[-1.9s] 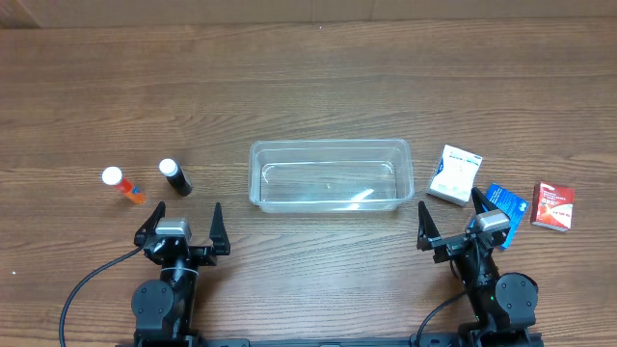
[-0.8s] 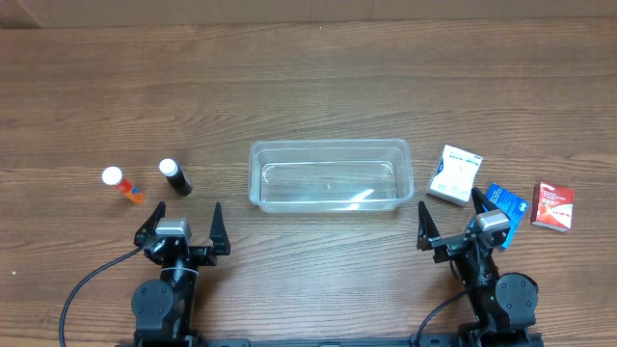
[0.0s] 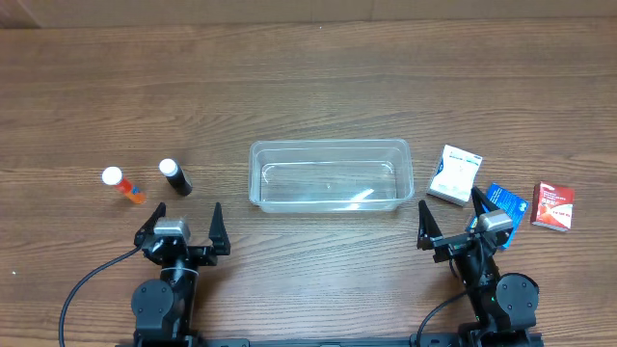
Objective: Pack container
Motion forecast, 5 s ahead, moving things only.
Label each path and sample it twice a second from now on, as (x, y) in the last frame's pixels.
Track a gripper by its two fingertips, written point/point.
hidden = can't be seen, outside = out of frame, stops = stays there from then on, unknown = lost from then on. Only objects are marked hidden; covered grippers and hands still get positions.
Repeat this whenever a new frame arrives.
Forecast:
dark bottle with white cap: (175, 177) (175, 177) hidden (175, 177) (175, 177) (175, 177) hidden (267, 161) (266, 164) stops
robot's left gripper: (166, 205)/(217, 206) (147, 187)/(203, 183) (149, 163)/(205, 156) (141, 169)/(189, 150) (152, 174)/(193, 158) (167, 170)/(178, 166) (180, 144)/(193, 141) (255, 139)/(268, 138) (265, 153)/(276, 153) (250, 158)/(282, 157) (73, 155)/(131, 122)
robot's right gripper: (422, 203)/(471, 191) (433, 184)/(480, 179) (435, 140)/(484, 150) (445, 143)/(493, 156) stops

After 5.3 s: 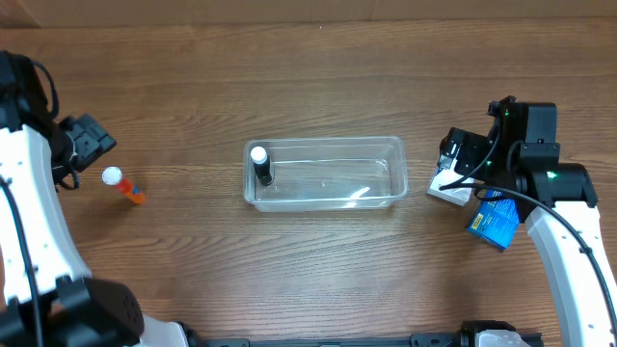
orange tube with white cap: (123, 185) (123, 185) (124, 185) (136, 190) (189, 185) (243, 181) (263, 181) (261, 183) stops
robot's left gripper: (62, 189)/(106, 151) (95, 195)/(133, 164) (118, 188)/(134, 176) (133, 186)/(138, 182) (220, 154)/(227, 152) (259, 179)/(266, 178) (261, 180)/(268, 179) (250, 185)/(271, 183) (235, 180)/(266, 178) (156, 158)/(213, 142) (148, 163)/(201, 142)

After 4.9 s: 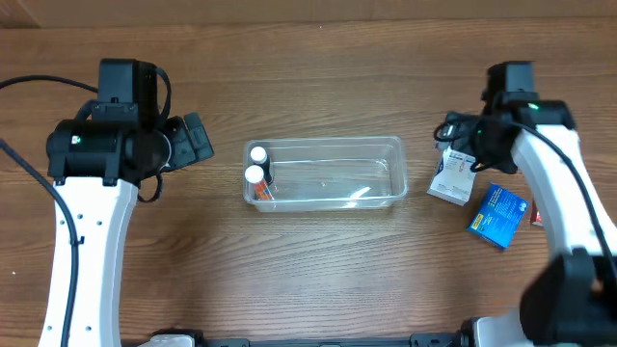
white box: (455, 175) (455, 175) (455, 175) (456, 177) (438, 168) (389, 144) (374, 167) (372, 173) stops
robot's right gripper: (444, 142)/(490, 158) (439, 158)/(482, 173) (436, 165)/(477, 181) (439, 171)/(471, 183) (446, 148)/(477, 158) (372, 145)/(408, 143) (356, 171)/(390, 169) (358, 152)/(401, 151) (506, 151)/(549, 186) (483, 198)/(520, 228) (480, 207)/(512, 233)

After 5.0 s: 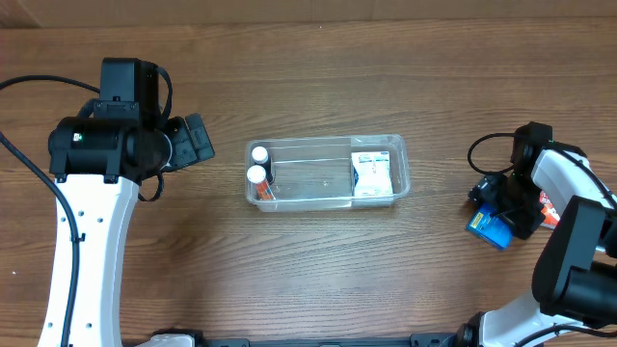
blue box: (497, 217) (447, 180) (393, 139) (359, 159) (336, 176) stops
robot's right gripper: (479, 207)/(513, 233) (477, 207)/(505, 229) (375, 136)/(415, 138) (321, 167)/(357, 168) (315, 172)/(360, 174) (397, 90)/(449, 108) (566, 161)/(608, 196) (550, 169)/(592, 201) (548, 172)/(588, 205) (539, 167)/(573, 204) (552, 173)/(595, 201)

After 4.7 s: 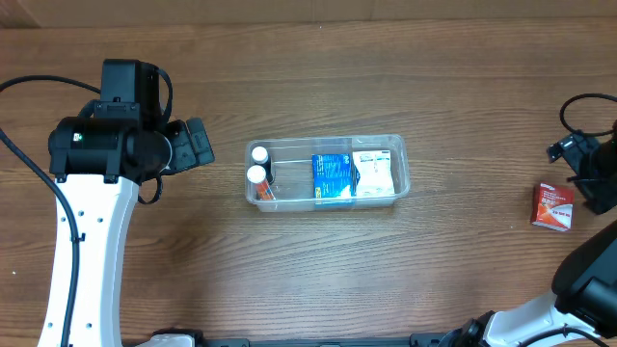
red box: (552, 206) (552, 206) (539, 181) (502, 132) (431, 156) (374, 175) stops
robot's right gripper: (551, 164)/(582, 203) (532, 192)/(574, 215) (528, 194)/(557, 213) (481, 116)/(518, 126) (349, 151)/(385, 152) (357, 172)/(392, 173) (358, 172)/(396, 173) (370, 105)/(373, 105) (381, 121)/(384, 121) (382, 135)/(386, 135) (407, 105)/(421, 108)

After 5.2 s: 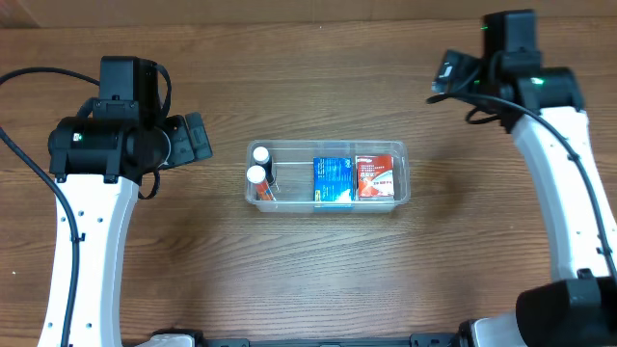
robot's left gripper: (144, 157)/(200, 140) (139, 156)/(196, 139) (138, 233)/(194, 217) (141, 251)/(195, 233) (141, 251)/(195, 233) (141, 252)/(195, 234) (141, 252)/(195, 234) (141, 252)/(195, 233) (141, 252)/(195, 234) (139, 252)/(193, 233) (153, 222)/(199, 206)
robot's right gripper: (444, 75)/(494, 92) (478, 82)/(531, 101) (470, 194)/(523, 211) (470, 213)/(521, 233) (468, 205)/(519, 224) (431, 209)/(482, 200) (425, 203)/(476, 191) (430, 201)/(481, 191) stops

